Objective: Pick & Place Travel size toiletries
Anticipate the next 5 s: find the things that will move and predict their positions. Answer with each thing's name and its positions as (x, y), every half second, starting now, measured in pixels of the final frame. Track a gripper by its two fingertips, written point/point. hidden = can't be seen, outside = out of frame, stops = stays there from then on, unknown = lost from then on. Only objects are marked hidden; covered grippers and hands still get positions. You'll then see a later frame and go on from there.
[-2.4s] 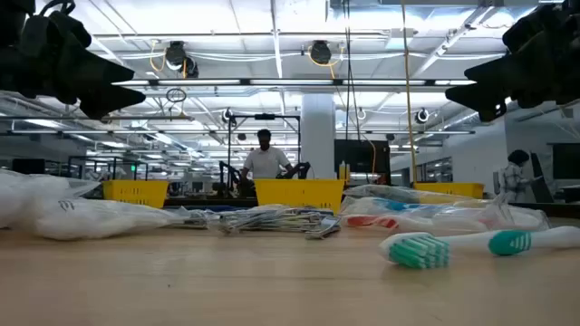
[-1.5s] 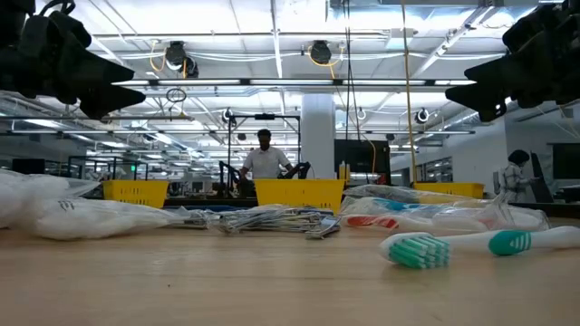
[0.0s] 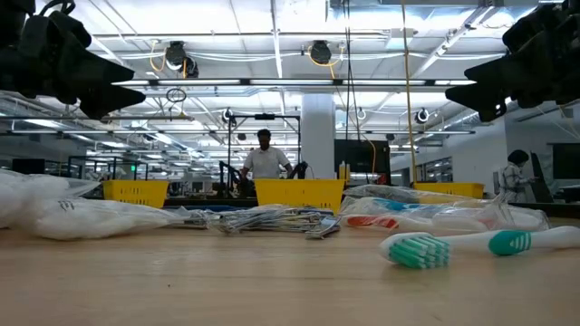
robot's right gripper: (466, 105)/(447, 119) (466, 105)/(447, 119) (466, 105)/(447, 119) (466, 105)/(447, 119) (466, 105)/(447, 119) (457, 115)/(442, 111) (454, 112)/(443, 89) (485, 62)/(456, 63) outside (450, 69)/(432, 100) (448, 181)/(427, 186)

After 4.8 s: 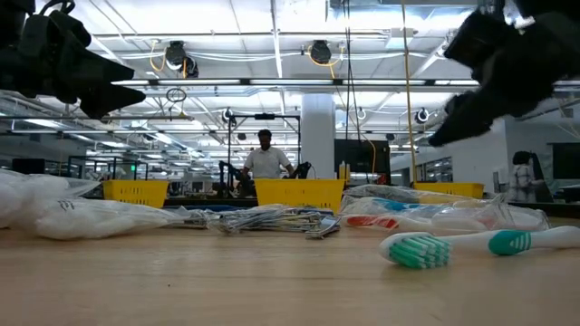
wrapped blue and white toothbrush: (450, 212) (452, 212) (455, 212) (458, 156) (421, 100) (374, 48) (362, 49) (350, 52) stops
robot's left gripper: (147, 97)/(135, 76) (147, 97)/(135, 76) (147, 97)/(135, 76) (147, 97)/(135, 76) (147, 97)/(135, 76) (150, 75)/(143, 51) (159, 102)/(165, 79) (226, 73)/(234, 57) (338, 41)/(353, 20) (347, 61)/(359, 43) (351, 51)/(353, 49)
robot's right gripper: (442, 132)/(425, 147) (465, 237)/(445, 232) (468, 241)/(458, 238) (468, 187)/(467, 187) (401, 94)/(401, 94) (366, 71)/(366, 71) (346, 81)/(346, 82) (339, 76)/(339, 77) stops

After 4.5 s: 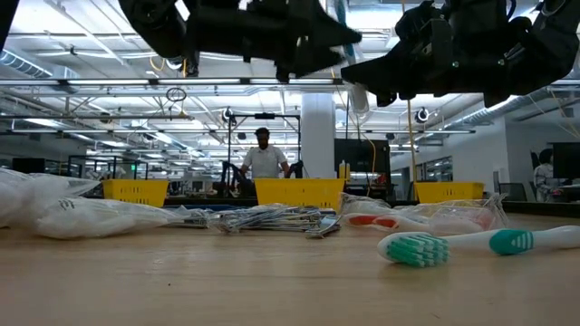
wrapped blue and white toothbrush: (350, 52) (349, 55) (348, 58) (300, 36) (194, 83) (140, 141) (135, 148) (130, 156) (128, 165) (126, 174) (124, 181)
robot's left gripper: (347, 61)/(359, 43) (351, 51)/(353, 49) (352, 51)/(352, 51) (305, 41)/(305, 41) (197, 89)/(197, 89) (142, 128)/(144, 128) (129, 147)/(140, 144) (126, 146)/(150, 140) (116, 146)/(142, 139) (104, 157)/(132, 153) (175, 140)/(192, 127)
robot's right gripper: (339, 76)/(339, 76) (339, 79)/(338, 80) (338, 87)/(337, 89) (348, 100)/(342, 111) (356, 97)/(351, 110) (356, 98)/(351, 110) (355, 102)/(351, 113) (355, 102)/(351, 113) (356, 105)/(352, 116) (356, 105)/(352, 116) (361, 117)/(356, 127)

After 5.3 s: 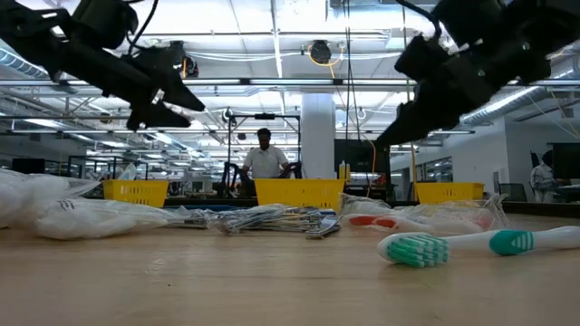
wrapped light blue toothbrush: (412, 209) (412, 209) (412, 209) (412, 209) (412, 209) (412, 209) (410, 190) (393, 96) (364, 26) (362, 36) (353, 43)
robot's left gripper: (194, 123)/(206, 109) (217, 89)/(223, 81) (256, 103)/(265, 102) (267, 98)/(278, 97) (267, 100)/(278, 98) (266, 102)/(278, 100) (266, 101)/(279, 97) (283, 76)/(292, 62) (342, 29)/(351, 4) (362, 20)/(370, 1) (357, 28)/(358, 26)
robot's right gripper: (375, 141)/(370, 148) (371, 202)/(374, 204) (389, 236)/(396, 227) (374, 211)/(366, 190) (408, 189)/(414, 181) (430, 236)/(438, 232) (429, 235)/(429, 234) (377, 69)/(377, 71) (366, 45)/(366, 46) (365, 48)/(365, 49) (364, 73)/(364, 77)

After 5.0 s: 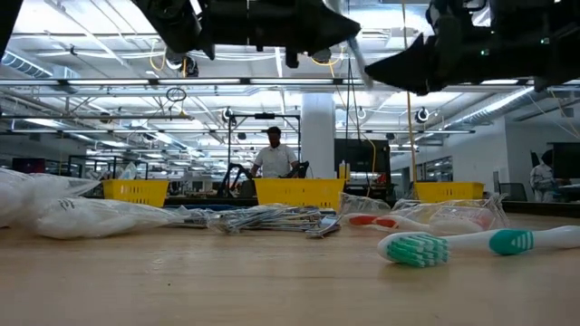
wrapped light blue toothbrush: (353, 43) (249, 65) (209, 101) (168, 136) (143, 163) (142, 177) (140, 187) stops
wrapped red and white toothbrush: (420, 221) (420, 221) (420, 221) (420, 221) (420, 221) (420, 221) (422, 221) (427, 221) (433, 222) (437, 216) (381, 103)
silver nail clipper: (323, 228) (323, 228) (323, 228) (323, 228) (323, 228) (323, 228) (323, 228) (323, 228) (323, 228) (300, 247) (295, 254)
robot's left gripper: (357, 28)/(358, 26) (253, 65)/(254, 65) (164, 131)/(165, 131) (149, 148)/(151, 147) (136, 151)/(156, 148) (154, 136)/(179, 128) (211, 85)/(228, 74) (222, 110)/(241, 95) (227, 112)/(246, 100) (226, 117)/(245, 105) (223, 123)/(242, 112)
robot's right gripper: (364, 73)/(364, 77) (369, 93)/(375, 98) (370, 96)/(377, 101) (370, 96)/(377, 102) (370, 96)/(377, 102) (371, 103)/(376, 110) (391, 141)/(388, 155) (422, 247)/(419, 242) (474, 270)/(464, 257) (449, 234)/(448, 233) (385, 122)/(385, 122)

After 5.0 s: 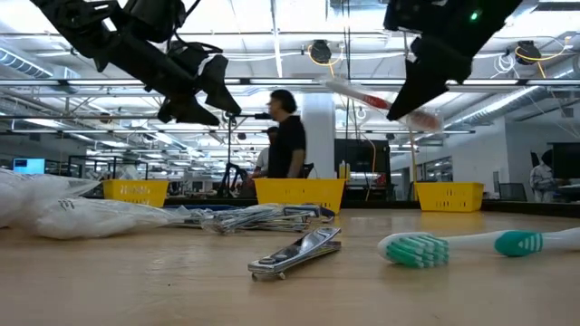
wrapped red and white toothbrush: (381, 103) (337, 106) (336, 113) (343, 128) (341, 126) (332, 102) (323, 72) (311, 59) (292, 59) (285, 56) (284, 60)
robot's left gripper: (223, 123)/(242, 112) (217, 138)/(235, 129) (217, 138)/(235, 128) (224, 130)/(240, 120) (220, 133)/(237, 125) (231, 123)/(245, 114) (280, 81)/(284, 62) (298, 58)/(297, 37) (297, 55)/(297, 34) (299, 57)/(298, 37) (298, 55)/(299, 42)
robot's right gripper: (385, 122)/(385, 122) (339, 120)/(339, 120) (338, 127)/(338, 127) (342, 137)/(342, 138) (348, 146)/(349, 146) (320, 116)/(320, 117) (312, 78)/(312, 78) (306, 69)/(306, 69) (286, 82)/(286, 83) (277, 72)/(277, 73) (277, 77)/(277, 77)

